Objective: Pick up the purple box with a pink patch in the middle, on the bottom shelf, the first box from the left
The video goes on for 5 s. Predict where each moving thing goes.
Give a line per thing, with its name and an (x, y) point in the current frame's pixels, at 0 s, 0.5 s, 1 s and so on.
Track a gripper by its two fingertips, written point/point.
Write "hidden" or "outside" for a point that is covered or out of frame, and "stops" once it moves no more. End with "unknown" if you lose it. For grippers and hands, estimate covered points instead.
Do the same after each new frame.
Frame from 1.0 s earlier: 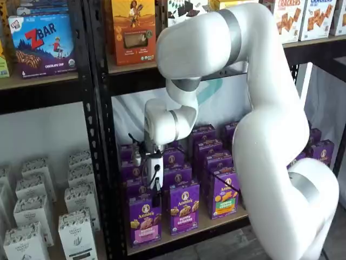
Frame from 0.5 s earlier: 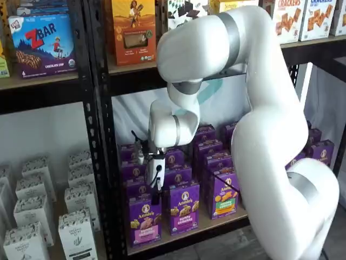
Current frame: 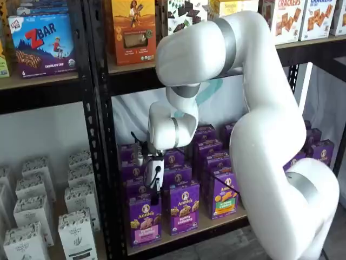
robot gripper: (155, 204)/(152, 194) (153, 205)/(150, 194) (150, 207)/(148, 197) (148, 210)/(146, 199) (148, 212)/(145, 201) (148, 213)/(145, 202) (148, 214)/(145, 203) (148, 215)/(145, 204) (148, 216)/(145, 206) stops

